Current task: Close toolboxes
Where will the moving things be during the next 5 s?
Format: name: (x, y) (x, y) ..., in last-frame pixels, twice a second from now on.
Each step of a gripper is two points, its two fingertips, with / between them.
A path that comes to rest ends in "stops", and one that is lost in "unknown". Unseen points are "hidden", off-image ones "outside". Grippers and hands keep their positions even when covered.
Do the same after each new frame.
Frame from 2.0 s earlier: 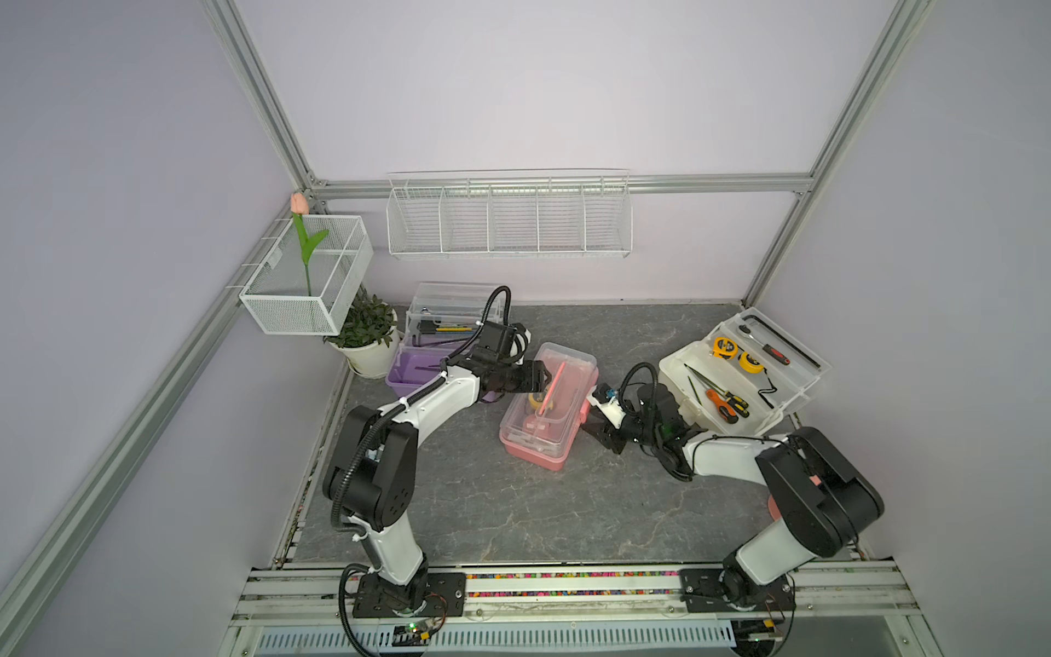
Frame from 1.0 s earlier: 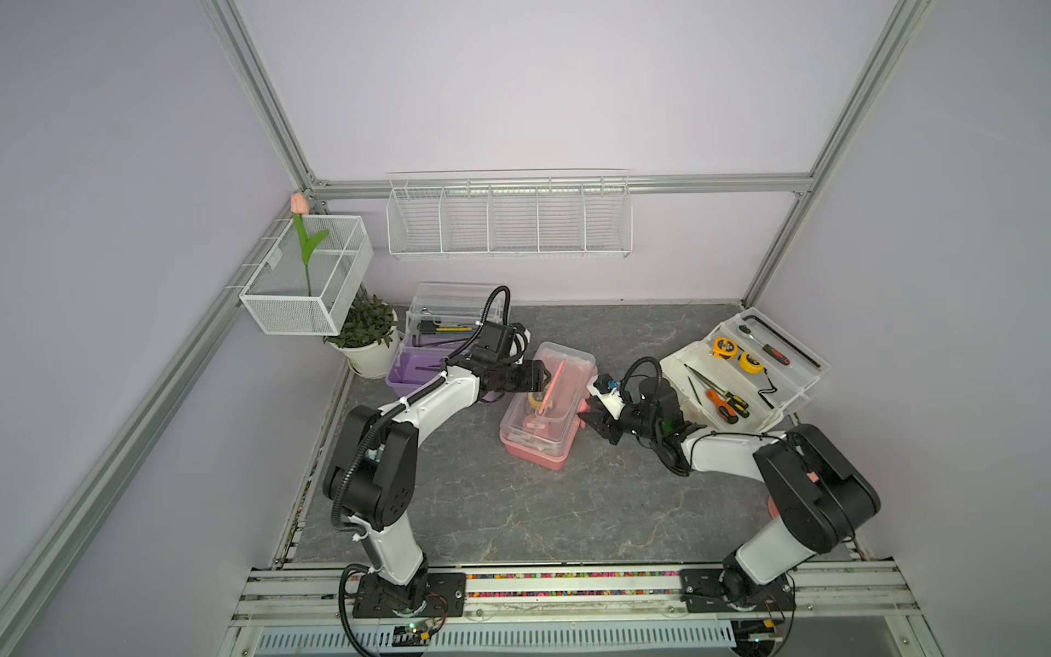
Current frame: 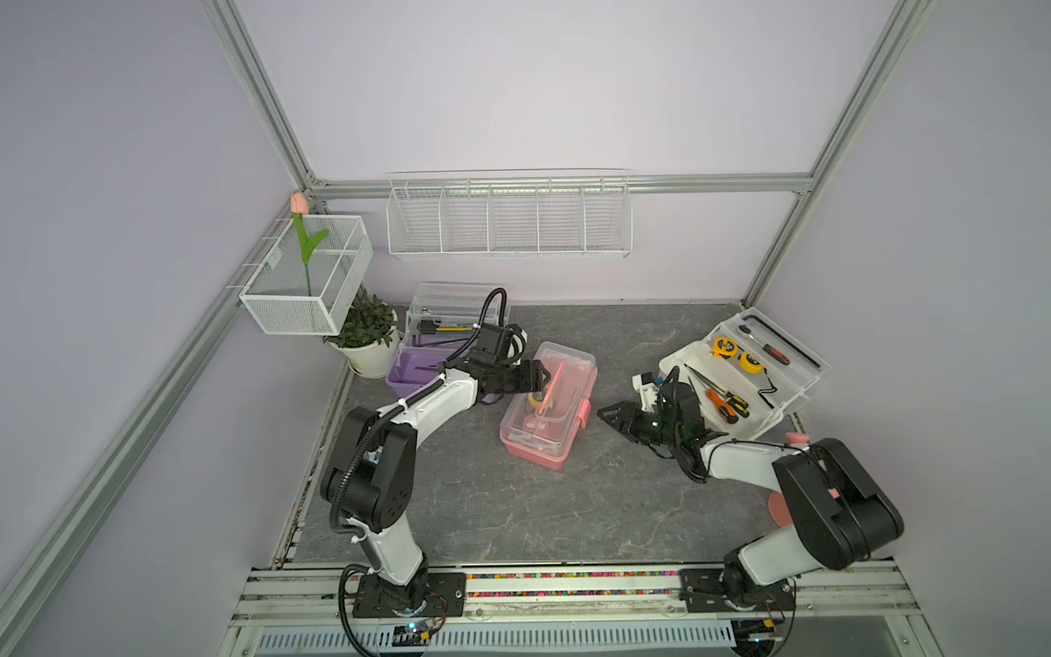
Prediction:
robot's left gripper: (526, 383)/(549, 380) (526, 382)/(548, 379) (527, 382)/(547, 379) (528, 382)/(547, 380) (529, 383)/(551, 379) (493, 384)/(526, 372) (463, 384)/(500, 371) (443, 387)/(482, 372) stops
robot's right gripper: (598, 412)/(606, 419) (588, 402)/(592, 411) (587, 413)/(590, 421) (583, 404)/(585, 412) (590, 404)/(597, 413) (571, 404)/(589, 400) (541, 388)/(558, 387) (533, 371)/(539, 374) (571, 325)/(576, 329) (579, 317)/(589, 322) (547, 349)/(560, 352)

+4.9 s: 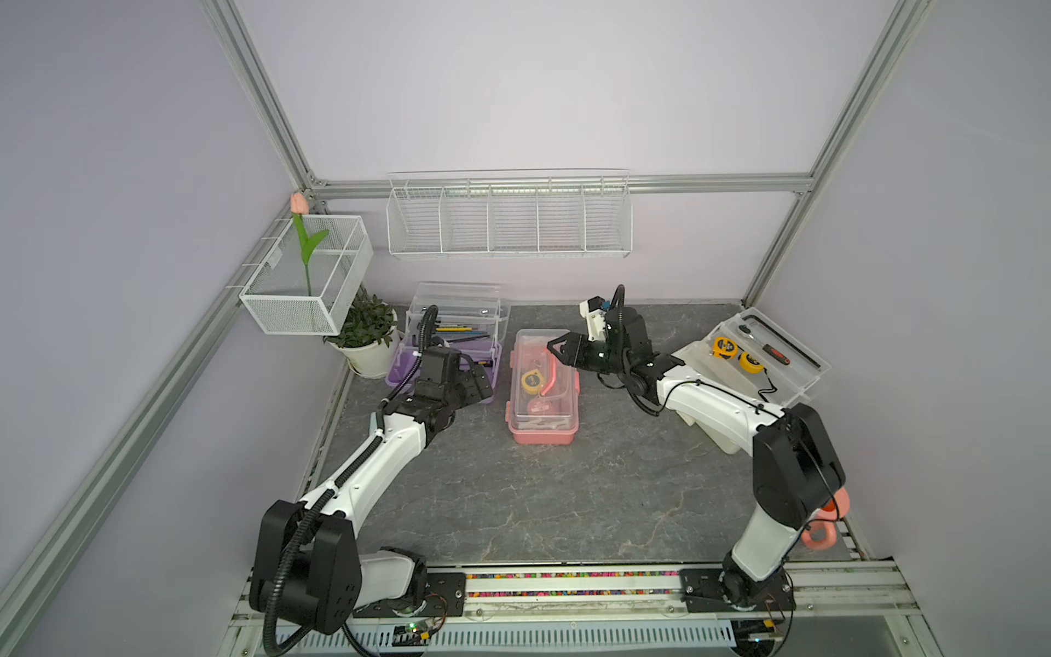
pink toolbox with clear lid: (544, 386) (544, 386) (546, 383) (594, 351) (607, 341) stops
purple toolbox with clear lid: (450, 343) (450, 343) (450, 343) (450, 343) (450, 343) (450, 343) (453, 346) (483, 370) (528, 397) (537, 402) (537, 402)
robot's left gripper: (446, 390)/(485, 376) (445, 392)/(484, 377) (445, 394)/(483, 379) (445, 394)/(483, 380) (458, 381)/(494, 370) (475, 371)/(510, 366) (494, 382)/(528, 379) (544, 393)/(576, 386) (605, 418)/(636, 409) (563, 353)/(598, 345) (455, 361)/(489, 342)
robot's right gripper: (549, 345)/(561, 349) (545, 360)/(557, 364) (546, 364)/(549, 365) (602, 330)/(605, 332) (614, 300)/(626, 305) (639, 312)/(667, 316) (637, 328)/(660, 335) (633, 344)/(661, 347) (645, 346)/(675, 349) (626, 369)/(656, 368) (586, 391)/(606, 384)

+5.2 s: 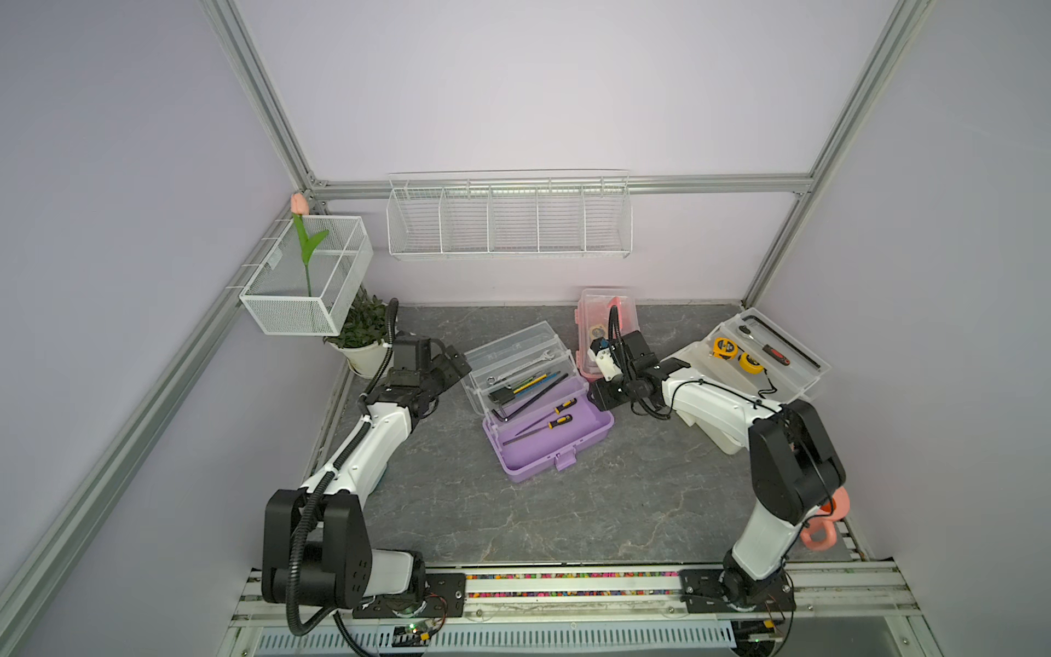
purple toolbox with clear lid: (537, 402) (537, 402) (532, 410) (526, 422) (532, 420) (532, 420) (532, 420) (532, 420) (530, 418) (535, 415) (541, 414)
robot's left gripper: (433, 380)/(464, 356) (423, 384)/(450, 357) (416, 400)/(441, 372) (412, 412)/(435, 385) (418, 433)/(440, 409) (437, 439)/(450, 426) (442, 429)/(449, 422) (444, 424)/(450, 418) (442, 418)/(445, 416) (441, 402)/(444, 400) (447, 396)/(450, 395)
robot's right gripper: (589, 397)/(605, 390) (600, 408)/(604, 406) (595, 411)/(598, 408) (590, 412)/(592, 408) (609, 390)/(622, 374) (605, 368)/(635, 352) (604, 366)/(635, 352) (606, 371)/(636, 357) (607, 371)/(638, 358) (602, 375)/(632, 364) (591, 421)/(620, 413)

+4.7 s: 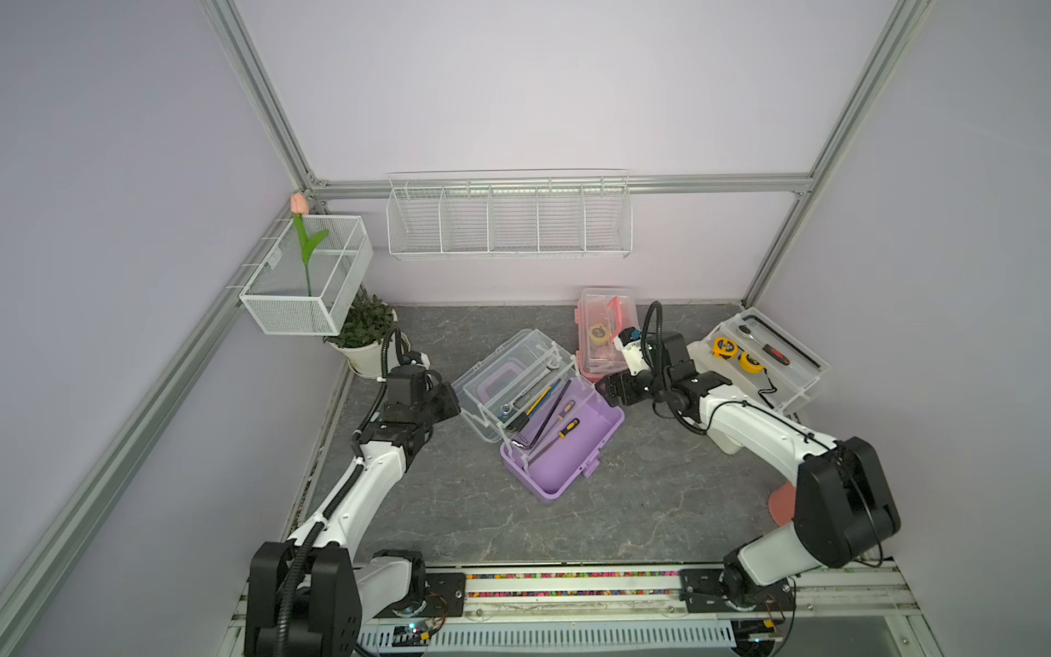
purple toolbox with clear lid: (539, 414) (543, 414) (550, 411) (550, 404) (555, 400) (556, 405) stops
robot's left gripper: (448, 392)/(451, 391) (454, 390)/(457, 389) (478, 389)/(482, 389) (494, 394)/(497, 395) (532, 415)/(546, 421) (555, 416)/(581, 431) (528, 370)/(563, 377) (541, 372)/(573, 375) (533, 371)/(564, 371) (533, 380)/(561, 381) (535, 377)/(560, 379)
robot's right gripper: (596, 387)/(626, 376) (599, 429)/(620, 425) (594, 462)/(609, 459) (576, 439)/(590, 438) (577, 424)/(595, 426) (575, 422)/(595, 424) (598, 420)/(619, 425) (604, 436)/(620, 440) (586, 442)/(610, 426) (579, 448)/(601, 426) (580, 442)/(595, 426)

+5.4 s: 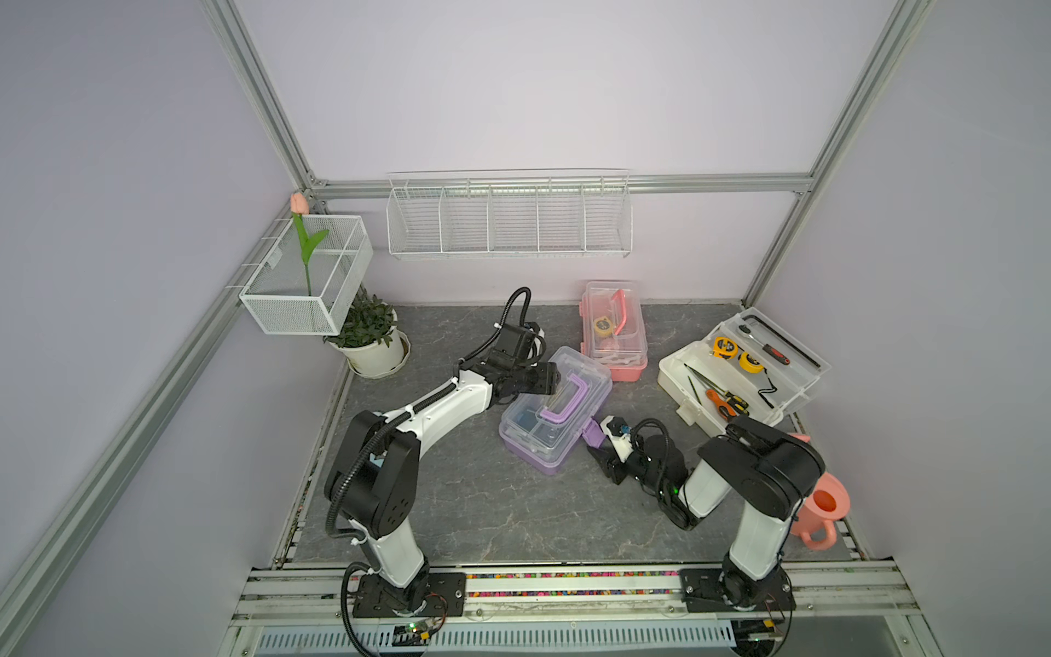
robot's right gripper: (589, 447)/(603, 433) (590, 439)/(607, 425) (583, 423)/(600, 408) (580, 421)/(596, 407) (578, 437)/(598, 416) (575, 447)/(595, 425) (578, 442)/(590, 428) (590, 447)/(603, 433) (593, 446)/(606, 432) (591, 445)/(604, 430) (579, 425)/(593, 410)

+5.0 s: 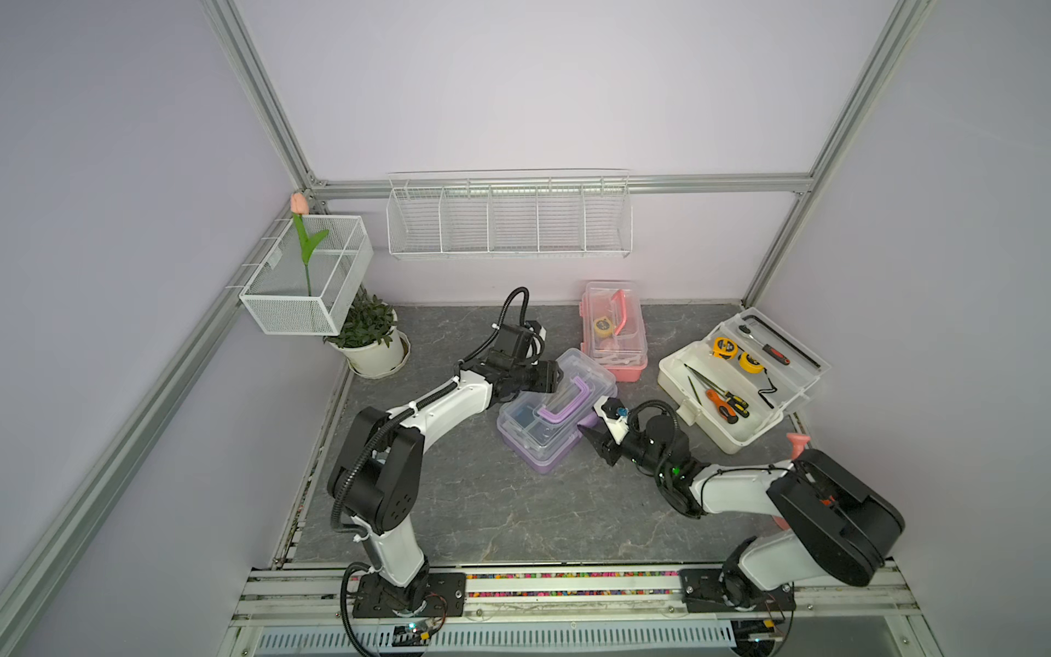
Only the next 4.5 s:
robot's left gripper: (539, 376)/(562, 377) (534, 371)/(557, 373) (531, 370)/(555, 372) (531, 370)/(555, 372) (535, 375)/(559, 376) (535, 377)/(561, 378) (527, 382)/(555, 383) (524, 386)/(553, 387) (525, 383)/(552, 383) (568, 420)/(575, 420)
robot's right gripper: (579, 425)/(592, 410) (573, 419)/(586, 404) (570, 420)/(587, 403) (572, 420)/(589, 404) (572, 431)/(597, 406) (576, 441)/(602, 414) (582, 448)/(606, 421) (577, 455)/(600, 430) (578, 444)/(593, 428) (586, 449)/(600, 434)

